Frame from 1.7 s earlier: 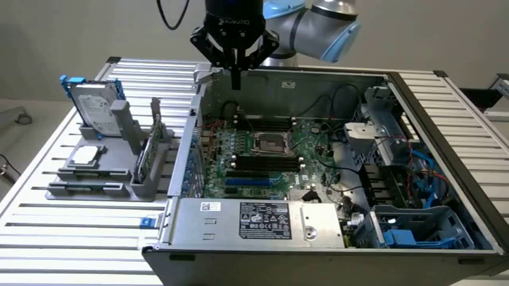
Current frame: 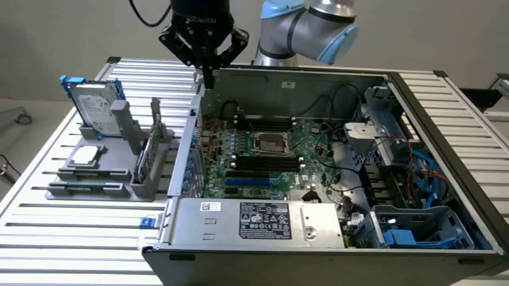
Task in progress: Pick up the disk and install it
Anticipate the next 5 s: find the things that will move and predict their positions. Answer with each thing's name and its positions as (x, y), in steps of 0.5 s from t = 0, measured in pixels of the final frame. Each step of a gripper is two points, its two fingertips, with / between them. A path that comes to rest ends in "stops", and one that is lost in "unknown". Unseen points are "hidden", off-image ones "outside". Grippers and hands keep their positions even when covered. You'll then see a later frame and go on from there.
gripper: (211, 90)/(211, 90) (198, 89)/(198, 89) (184, 89)/(184, 89) (172, 88)/(171, 88) (159, 88)/(159, 88) (147, 88)/(147, 88) (139, 90)/(138, 90) (131, 89)/(130, 89) (125, 88)/(125, 88) (124, 85)/(124, 85) (122, 81)/(122, 81)

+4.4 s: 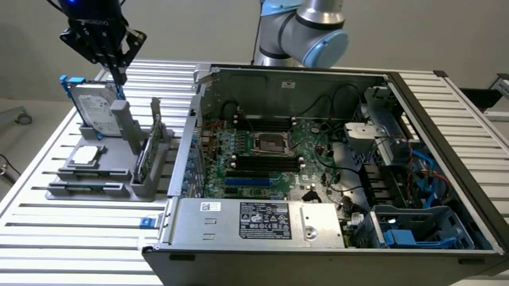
gripper: (124, 86)/(124, 86) (123, 82)/(122, 82) (117, 78)/(117, 78) (108, 75)/(107, 75) (99, 72)/(98, 72) (90, 69)/(89, 69) (82, 67)/(81, 67) (74, 65)/(74, 65) stops

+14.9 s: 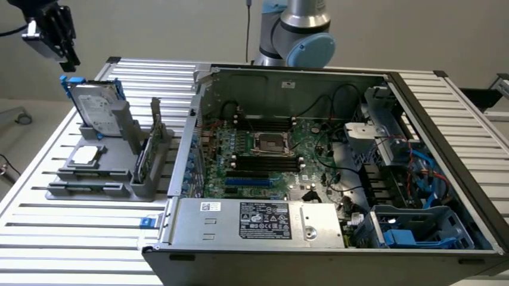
gripper: (76, 69)/(73, 73) (77, 67)/(72, 77) (79, 70)/(73, 81) (80, 74)/(75, 85) (81, 78)/(76, 88) (83, 81)/(77, 92) (84, 84)/(78, 95) (86, 87)/(79, 97) (86, 88)/(80, 99) (86, 90)/(80, 101) (88, 92)/(81, 103)

